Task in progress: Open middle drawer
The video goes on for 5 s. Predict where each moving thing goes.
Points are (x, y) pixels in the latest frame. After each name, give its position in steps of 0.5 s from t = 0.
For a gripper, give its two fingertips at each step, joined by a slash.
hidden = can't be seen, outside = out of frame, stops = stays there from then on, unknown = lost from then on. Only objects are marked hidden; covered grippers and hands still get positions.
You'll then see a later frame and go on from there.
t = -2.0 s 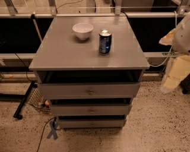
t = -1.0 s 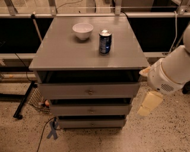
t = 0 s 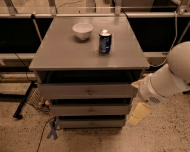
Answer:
robot gripper: (132, 85)/(130, 125) (127, 90)/(123, 128) (123, 95)/(117, 131) (120, 99)/(113, 134) (120, 102)/(112, 133) (119, 104)/(111, 133) (117, 104)/(110, 132) (115, 104)/(108, 131) (112, 103)/(107, 129) stops

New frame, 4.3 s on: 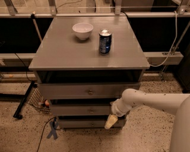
robot gripper: (110, 103)/(106, 128) (110, 103)/(107, 128) (110, 103)/(107, 128) (110, 101)/(107, 126) (109, 100)/(106, 125) (108, 99)/(105, 124) (108, 100)/(104, 121) (108, 101)/(104, 117) (108, 102)/(105, 114) (107, 103)/(106, 112) (107, 107)/(106, 116)

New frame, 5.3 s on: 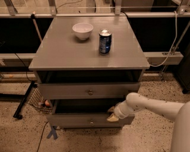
grey wooden drawer with knob: (91, 113) (91, 114) (91, 115) (91, 117) (91, 119) (91, 120) (91, 121) stops
robot gripper: (108, 111)/(107, 120) (108, 114)/(107, 122) (108, 116)/(107, 125) (108, 120)/(108, 129) (109, 123)/(108, 132) (109, 125)/(109, 134) (109, 127)/(109, 137) (110, 128)/(109, 139) (110, 129)/(109, 139) (110, 129)/(110, 141) (112, 126)/(111, 144)

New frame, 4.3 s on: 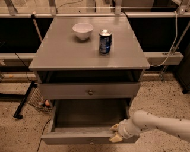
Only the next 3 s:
robot gripper: (110, 129)/(109, 140) (111, 127)/(110, 143) (113, 124)/(111, 146) (114, 122)/(112, 149) (115, 120)/(113, 151) (118, 117)/(117, 148) (124, 114)/(122, 146)

